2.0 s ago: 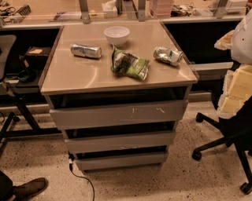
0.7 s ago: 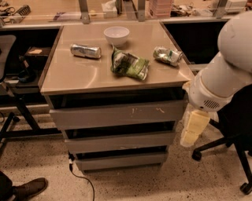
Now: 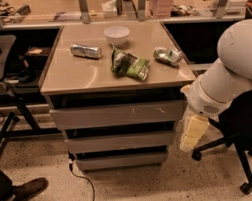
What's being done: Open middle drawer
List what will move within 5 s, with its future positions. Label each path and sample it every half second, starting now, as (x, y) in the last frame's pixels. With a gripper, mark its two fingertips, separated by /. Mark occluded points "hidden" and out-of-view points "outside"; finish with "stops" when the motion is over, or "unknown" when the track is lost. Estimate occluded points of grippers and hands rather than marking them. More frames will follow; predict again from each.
robot gripper: (182, 90)/(185, 148) (177, 113)/(179, 170) (173, 125)/(175, 180) (171, 130)/(172, 183) (168, 136)/(168, 186) (162, 143)/(162, 189) (157, 150)/(156, 193) (156, 147)/(153, 189) (155, 143)/(150, 185) (154, 141)/(148, 180) (153, 138)/(147, 175)

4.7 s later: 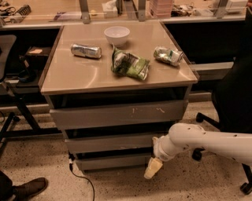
gray wooden drawer: (120, 140) (120, 140) (120, 140) (120, 140) (120, 140) (120, 141) (120, 144) (121, 148) (121, 150) stops
robot gripper: (153, 139)/(147, 176) (153, 137)/(147, 175) (152, 134)/(146, 171) (151, 130)/(145, 165) (151, 129)/(145, 163) (151, 131)/(146, 165) (153, 136)/(149, 171) (157, 143)/(154, 180) (159, 145)/(156, 182) (156, 143)/(153, 179) (155, 145)/(153, 182)

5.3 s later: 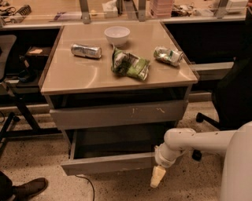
robot gripper: (156, 148)/(153, 186) (161, 153)/(159, 193) (165, 157)/(163, 197) (168, 160)/(165, 199) (171, 163)/(168, 199) (173, 167)/(172, 199) (176, 171)/(176, 199) (171, 166)/(170, 199) (165, 161)/(163, 199) (164, 159)/(163, 199) (162, 154)/(161, 197)

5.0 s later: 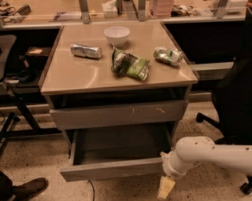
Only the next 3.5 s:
gray wooden drawer: (122, 154) (122, 154) (122, 154) (122, 154) (122, 156) (122, 158) (122, 160) (123, 162)
robot gripper: (162, 154)/(161, 197) (160, 154)/(160, 198) (155, 155)/(156, 197) (153, 156)/(154, 197) (155, 159)/(156, 199) (156, 162)/(158, 199) (158, 166)/(161, 199) (161, 170)/(164, 199)

